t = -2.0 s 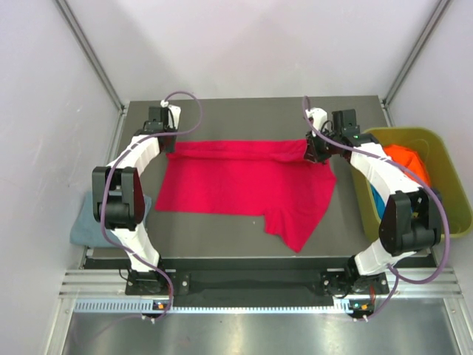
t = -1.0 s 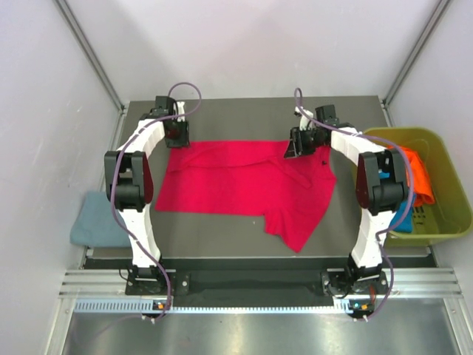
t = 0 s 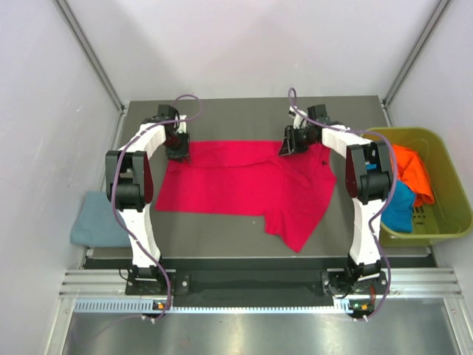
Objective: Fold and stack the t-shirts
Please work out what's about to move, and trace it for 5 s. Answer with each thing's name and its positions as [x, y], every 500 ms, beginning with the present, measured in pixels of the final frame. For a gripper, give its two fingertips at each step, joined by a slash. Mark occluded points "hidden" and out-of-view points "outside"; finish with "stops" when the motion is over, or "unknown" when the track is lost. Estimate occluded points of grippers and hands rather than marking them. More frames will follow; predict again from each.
red t-shirt: [251, 184] [251, 184] [251, 184] [251, 184] [251, 184] [251, 184] [251, 184] [251, 183] [249, 176] [250, 167] [250, 162]
robot's left gripper: [183, 162]/[190, 162] [183, 162]/[190, 162] [184, 161]/[190, 160] [183, 160]/[189, 159] [168, 150]/[177, 150] [170, 145]/[172, 145] [172, 143]/[172, 143] [171, 143]/[171, 143] [171, 137]/[171, 137] [172, 130]/[172, 130] [172, 128]/[172, 128]
robot's right gripper: [279, 155]/[284, 155] [282, 160]/[282, 160] [273, 170]/[273, 170] [279, 164]/[284, 163] [298, 150]/[304, 151] [301, 147]/[308, 148] [313, 142]/[321, 142] [319, 147]/[319, 147] [318, 133]/[318, 133] [316, 123]/[316, 123] [314, 118]/[314, 118]

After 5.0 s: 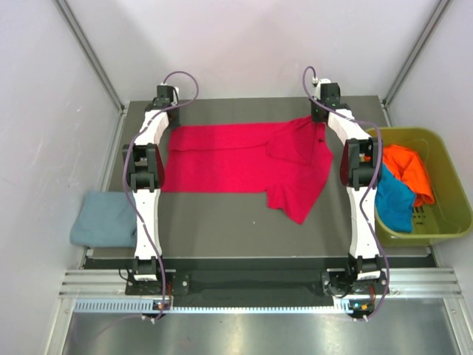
robot's left gripper: [172, 128]/[172, 128] [158, 126]/[172, 126] [160, 159]/[173, 156] [165, 174]/[177, 170] [166, 176]/[178, 173] [165, 176]/[176, 172] [159, 184]/[171, 178] [160, 193]/[167, 189] [157, 189]/[164, 186] [158, 187]/[163, 185] [162, 189]/[163, 189]
robot's right gripper: [314, 119]/[314, 118] [319, 121]/[330, 119] [294, 177]/[301, 167] [292, 222]/[293, 209] [300, 229]/[300, 218] [297, 226]/[297, 217] [299, 219]/[299, 219] [300, 218]/[300, 218] [300, 218]/[300, 218] stops

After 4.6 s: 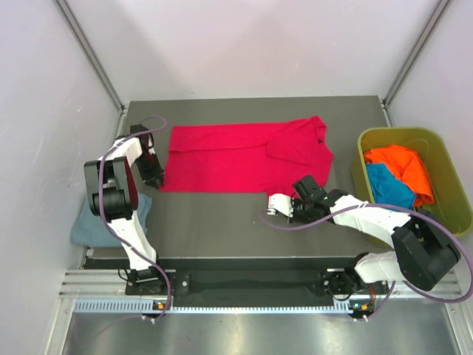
red t-shirt: [250, 161] [249, 160] [249, 157] [248, 151] [249, 146] stops
robot's left gripper: [159, 187]/[163, 186] [162, 189]/[162, 189] [162, 177]/[162, 177] [161, 158]/[161, 158] [165, 145]/[165, 145] [169, 134]/[169, 134] [166, 138]/[166, 138] [159, 139]/[171, 135] [168, 153]/[178, 150] [165, 158]/[175, 155] [168, 157]/[174, 155]
robot's right gripper: [301, 216]/[301, 216] [301, 214]/[301, 214] [305, 183]/[305, 183] [305, 151]/[305, 151] [302, 124]/[302, 124] [304, 110]/[304, 110] [305, 116]/[305, 116] [303, 115]/[303, 115] [302, 118]/[314, 104] [309, 140]/[324, 130] [314, 157]/[329, 149]

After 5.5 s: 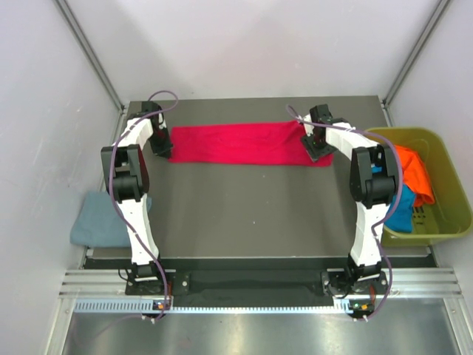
red t-shirt: [250, 143] [250, 143] [250, 143] [248, 144] [246, 144] [248, 146] [249, 153] [252, 164] [257, 172] [263, 172] [265, 173]
robot's left gripper: [171, 158]/[171, 158] [171, 158]/[171, 158] [171, 158]/[171, 158] [170, 162]/[170, 162] [171, 168]/[171, 168] [188, 184]/[188, 184] [209, 209]/[209, 209] [235, 225]/[235, 225] [259, 235]/[259, 235] [279, 237]/[279, 237] [280, 218]/[288, 233]
robot's right gripper: [318, 161]/[329, 154] [320, 162]/[329, 157] [325, 164]/[333, 160] [327, 162]/[328, 161] [325, 147]/[325, 147] [320, 127]/[320, 127] [311, 116]/[311, 116] [295, 109]/[295, 109] [290, 107]/[290, 107] [289, 103]/[289, 103] [286, 109]/[303, 105]

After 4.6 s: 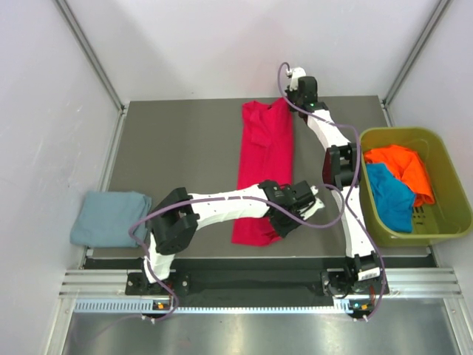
robot's left gripper: [284, 237]/[284, 237] [281, 208]/[289, 224] [226, 159]/[241, 166] [214, 224]/[226, 220] [223, 228]/[232, 223] [230, 233]/[239, 229] [233, 237]/[242, 233] [234, 238]/[240, 235] [235, 238]/[235, 238] stops
robot's right gripper: [289, 103]/[289, 103] [292, 106]/[310, 102] [297, 135]/[312, 137] [291, 224]/[300, 232] [287, 232]/[296, 239] [282, 235]/[291, 241] [280, 238]/[287, 242] [278, 238]/[287, 244] [285, 239]/[293, 243] [289, 235]/[297, 240] [290, 232]/[298, 236]

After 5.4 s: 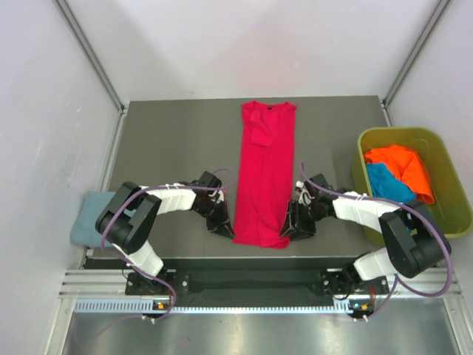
robot's left gripper: [235, 237]/[235, 237] [235, 237]/[235, 237] [235, 237]/[235, 237] [234, 236]/[234, 236] [235, 232]/[235, 232] [237, 223]/[237, 223] [234, 226]/[238, 224] [229, 223]/[235, 222] [230, 197]/[237, 196] [232, 144]/[239, 143] [236, 132]/[243, 131]
robot's right gripper: [281, 236]/[290, 239] [279, 237]/[289, 240] [279, 246]/[285, 248] [286, 245]/[289, 245] [295, 233]/[295, 233] [290, 224]/[290, 224] [276, 216]/[290, 215] [279, 190]/[290, 193] [282, 159]/[292, 163] [281, 133]/[292, 136] [294, 127]/[297, 127]

